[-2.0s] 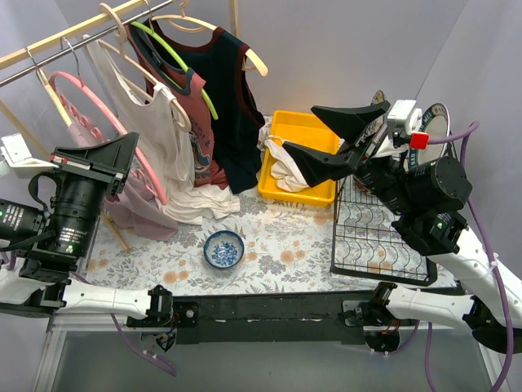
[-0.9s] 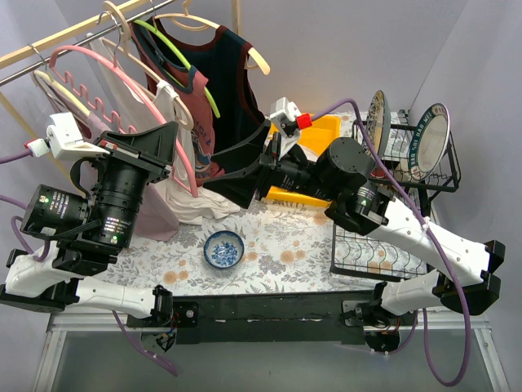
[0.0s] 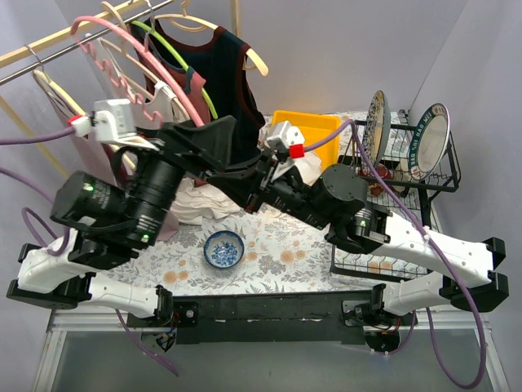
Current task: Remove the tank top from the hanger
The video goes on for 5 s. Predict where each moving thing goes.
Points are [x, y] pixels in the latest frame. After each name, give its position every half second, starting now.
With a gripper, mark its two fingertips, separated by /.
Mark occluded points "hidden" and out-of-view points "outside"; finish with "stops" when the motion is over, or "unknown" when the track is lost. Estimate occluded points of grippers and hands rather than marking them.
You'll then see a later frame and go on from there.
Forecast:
pink plastic hanger: [137, 72] [236, 56] [335, 41] [256, 56] [172, 73] [172, 71] [184, 68] [190, 70] [191, 76] [177, 86] [156, 87]
robot's left gripper: [206, 118]/[234, 116] [247, 116]/[291, 130] [237, 83]/[280, 88] [172, 82]/[211, 74] [65, 90]/[91, 72] [85, 87]/[119, 75] [79, 86]/[110, 75] [73, 84]/[102, 73] [75, 83]/[103, 73] [75, 82]/[104, 73] [81, 80]/[111, 72]
robot's right gripper: [208, 174]/[209, 172] [265, 138]/[267, 136] [321, 116]/[323, 116] [275, 125]/[277, 123] [214, 153]/[216, 150] [213, 148]/[215, 145] [232, 141]/[234, 139] [232, 158]/[234, 156] [240, 155]/[242, 153] [232, 168]/[234, 165] [191, 160]/[193, 158]

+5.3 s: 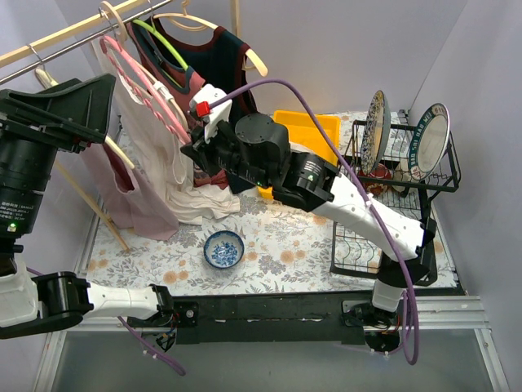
pink plastic hanger: [145, 88] [125, 86] [110, 85] [111, 88] [112, 87] [113, 84] [119, 86] [127, 91] stops
robot's left gripper: [83, 77]/[113, 70] [86, 75]/[116, 71] [88, 75]/[116, 72] [81, 77]/[109, 75] [165, 66]/[214, 74] [216, 60]/[259, 66] [128, 62]/[174, 50] [89, 63]/[136, 46] [57, 83]/[96, 60] [58, 100]/[86, 81] [74, 94]/[86, 86]
robot's right gripper: [181, 147]/[183, 145] [157, 143]/[159, 142] [149, 141]/[150, 140] [146, 144]/[148, 142] [193, 160]/[218, 134] [260, 165]/[290, 149] [272, 157]/[302, 145] [265, 163]/[293, 150] [268, 166]/[295, 152] [266, 166]/[294, 151] [267, 160]/[293, 147]

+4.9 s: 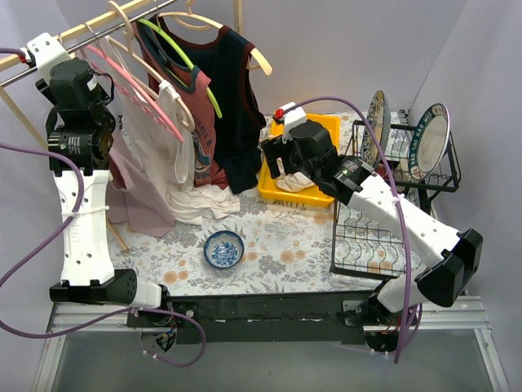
pink plastic hanger: [130, 92] [114, 102] [124, 99] [123, 100] [129, 95] [125, 96] [122, 95] [122, 97] [121, 100] [120, 103] [116, 102]
cream hanger with metal hook: [86, 114] [86, 117] [93, 114] [97, 113] [98, 113] [96, 113] [88, 120] [88, 136] [95, 156] [95, 178] [84, 196]
mauve tank top: [125, 176] [125, 164] [124, 162] [127, 167] [128, 169] [128, 172] [128, 174] [128, 178] [132, 186] [133, 200] [127, 215]
robot's left gripper: [74, 95]/[85, 88] [58, 73]/[58, 73] [44, 105]/[44, 105] [59, 124]/[59, 124] [69, 105]/[86, 88] [88, 96]/[90, 94] [75, 97]/[77, 95] [74, 115]/[76, 114] [93, 134]/[95, 133] [85, 166]/[87, 165] [80, 183]/[82, 182]
robot's right gripper: [267, 161]/[293, 147] [264, 161]/[290, 147] [243, 165]/[263, 147] [221, 163]/[236, 139] [229, 177]/[242, 153] [238, 177]/[253, 151] [237, 177]/[251, 152] [233, 179]/[248, 155] [230, 177]/[244, 153] [200, 147]/[214, 123] [155, 150]/[174, 131]

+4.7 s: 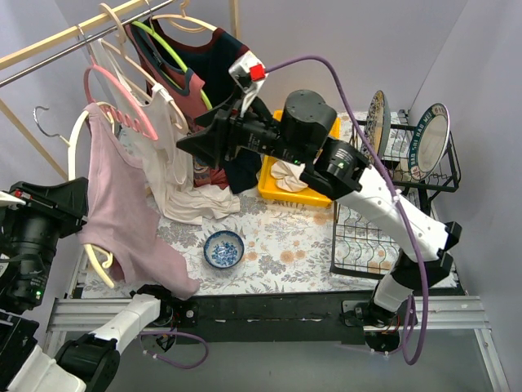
pink plastic hanger: [120, 103] [112, 102] [86, 101] [86, 98] [88, 95] [91, 99] [97, 106] stops
cream hanger with metal hook: [90, 189] [78, 201] [53, 190] [47, 194] [67, 203] [96, 210] [108, 217] [113, 212] [123, 207] [134, 209] [141, 204]
mauve tank top: [130, 211] [124, 218] [98, 211] [94, 209] [110, 216] [139, 227] [151, 230] [160, 228] [166, 217] [173, 217] [178, 222]
robot's left gripper: [81, 175]/[83, 174] [71, 193]/[73, 192] [41, 187]/[43, 186] [25, 196]/[27, 196] [51, 224]/[53, 225] [77, 236]/[79, 237] [79, 242]/[80, 243] [85, 229]/[86, 230] [95, 234]/[97, 235] [119, 227]/[120, 229] [106, 232]/[108, 234]
robot's right gripper: [175, 142]/[192, 121] [133, 153]/[153, 130] [118, 161]/[140, 138] [121, 152]/[143, 128] [110, 154]/[132, 126] [113, 147]/[138, 123] [162, 134]/[162, 134] [196, 114]/[196, 114] [204, 114]/[204, 114] [223, 105]/[223, 105] [227, 123]/[227, 123]

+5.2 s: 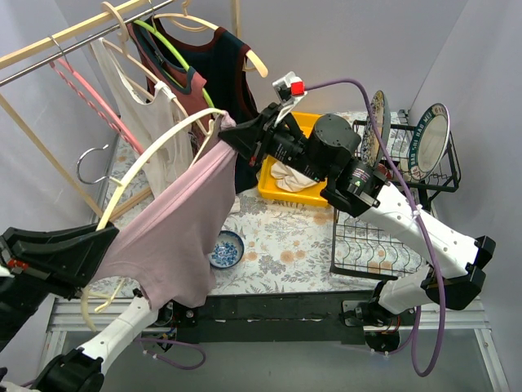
cream hanger with metal hook: [143, 200] [133, 164] [133, 158] [120, 148] [86, 137] [50, 135] [43, 148] [42, 153] [31, 157] [30, 160] [26, 164]
mauve tank top: [179, 225] [169, 243] [159, 265] [159, 266] [169, 276] [201, 279] [234, 201] [287, 122] [301, 112] [307, 144] [303, 156]
robot's left gripper: [113, 217]/[115, 219] [105, 188]/[107, 189] [112, 179]/[113, 180] [101, 166]/[103, 167] [59, 151]/[61, 150] [31, 147]/[33, 146] [25, 165]/[26, 164] [22, 172]/[24, 172] [7, 181]/[8, 181] [14, 180]/[15, 179] [2, 189]/[4, 188]
robot's right gripper: [220, 131]/[220, 131] [206, 174]/[207, 172] [190, 201]/[195, 172] [145, 263]/[148, 229] [168, 272]/[168, 272] [182, 257]/[182, 257] [244, 126]/[244, 126] [282, 43]/[282, 43] [324, 39]/[324, 39] [301, 80]/[301, 80] [298, 117]/[301, 116]

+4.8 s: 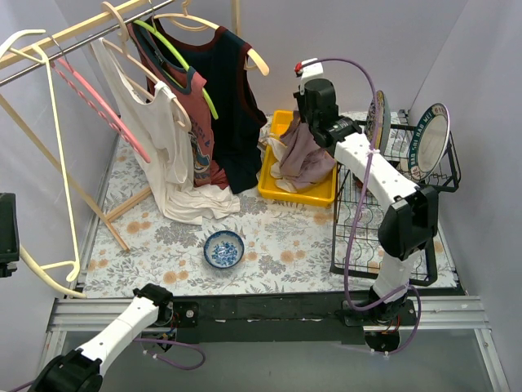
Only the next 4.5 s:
cream hanger with metal hook: [29, 163] [20, 165] [15, 173] [36, 188] [72, 188] [74, 178] [64, 168] [84, 155] [101, 140] [99, 124]
robot's left gripper: [5, 187]/[7, 187] outside outside [28, 196]/[30, 195] [65, 186]/[67, 184] [74, 167]/[76, 166] [40, 161]/[42, 159] [99, 146]/[102, 144] [97, 108]/[99, 107] [82, 100]/[84, 98]
robot's right gripper: [307, 104]/[307, 104] [287, 139]/[305, 133] [288, 136]/[302, 133] [289, 159]/[300, 156] [285, 144]/[308, 138] [293, 100]/[326, 94] [287, 115]/[319, 107] [284, 109]/[316, 100] [283, 110]/[317, 99] [288, 108]/[323, 96]

